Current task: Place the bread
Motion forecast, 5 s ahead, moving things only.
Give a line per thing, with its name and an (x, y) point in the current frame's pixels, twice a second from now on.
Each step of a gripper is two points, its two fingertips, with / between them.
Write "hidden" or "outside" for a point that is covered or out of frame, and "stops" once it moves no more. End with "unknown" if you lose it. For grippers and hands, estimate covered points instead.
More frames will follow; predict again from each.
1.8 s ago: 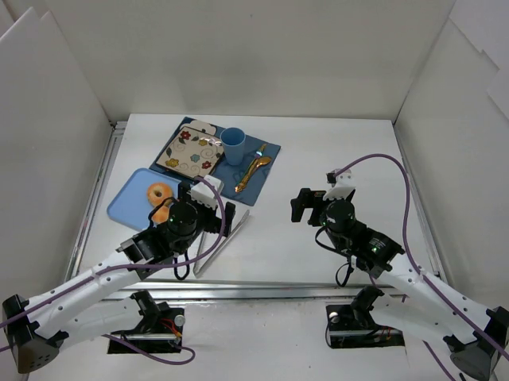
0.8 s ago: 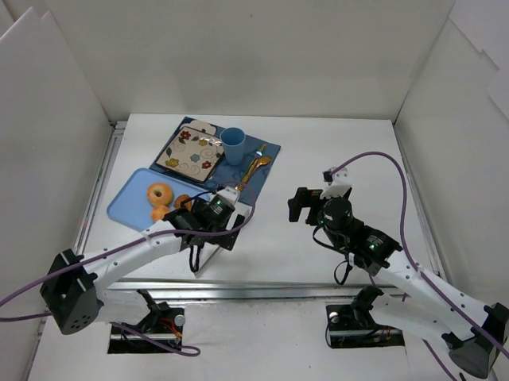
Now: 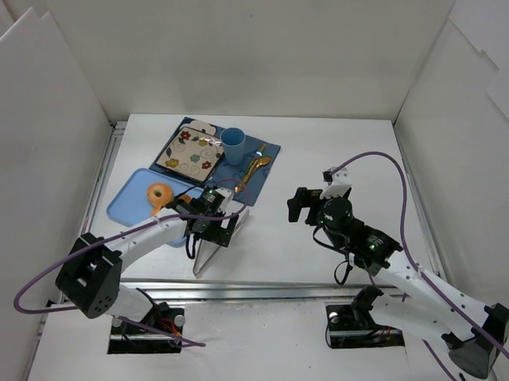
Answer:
metal tongs: (216, 237) (216, 237) (217, 237) (214, 234) (208, 219) (193, 211) (180, 208) (184, 210) (184, 210) (185, 201) (190, 167)
left gripper: (196, 237)/(226, 246) (197, 239)/(226, 248) (200, 242)/(225, 250) (201, 242)/(219, 248) (198, 231)/(216, 236) (184, 225)/(202, 230) (171, 224)/(190, 228) (175, 225)/(194, 229) (176, 224)/(193, 227) (177, 214)/(193, 217) (182, 179)/(197, 182)

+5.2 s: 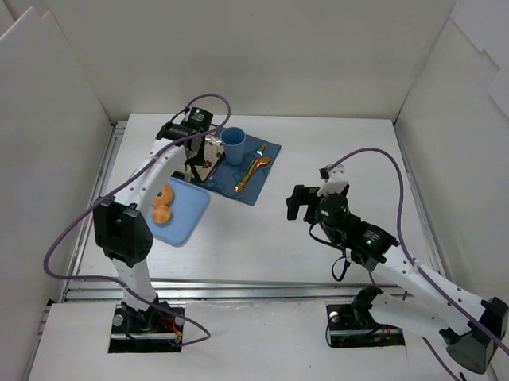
metal tongs: (192, 151) (191, 155) (191, 156) (182, 154) (199, 200) (208, 226) (214, 233) (217, 237) stops
left gripper: (186, 163)/(200, 165) (184, 165)/(198, 168) (181, 167)/(202, 171) (173, 167)/(194, 169) (185, 213)/(205, 218) (193, 239)/(212, 245) (200, 245)/(219, 250) (203, 248)/(223, 254) (201, 241)/(229, 247) (200, 214)/(235, 224) (181, 218)/(220, 231)

